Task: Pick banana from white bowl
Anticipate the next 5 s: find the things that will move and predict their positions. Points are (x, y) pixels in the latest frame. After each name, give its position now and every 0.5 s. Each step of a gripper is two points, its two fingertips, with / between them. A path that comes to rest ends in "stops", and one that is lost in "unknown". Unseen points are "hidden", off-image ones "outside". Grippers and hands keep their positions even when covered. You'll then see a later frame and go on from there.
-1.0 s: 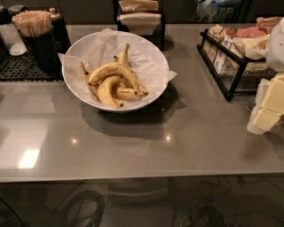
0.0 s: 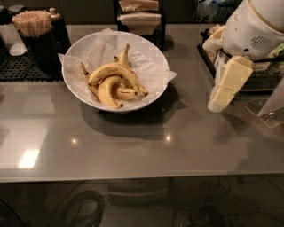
robot gripper: (215, 108)/(206, 46) (199, 98)/(194, 42) (183, 88)/(182, 38) (170, 83)/(170, 39) (166, 82)/(168, 39) (148, 88)/(147, 48) (138, 90)/(135, 54) (133, 87)/(131, 58) (128, 84)/(127, 63) (124, 81)/(126, 65) (126, 83)/(128, 67)

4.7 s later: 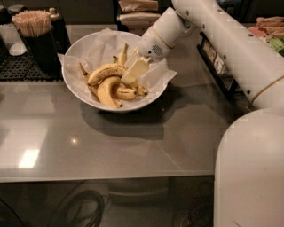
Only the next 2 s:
brown-spotted banana: (114, 73) (119, 75) (129, 71) (142, 66) (156, 60)
robot gripper: (124, 82)/(126, 66) (127, 83)/(129, 67) (136, 81)/(138, 65) (148, 78)/(151, 61) (160, 74)/(163, 58)

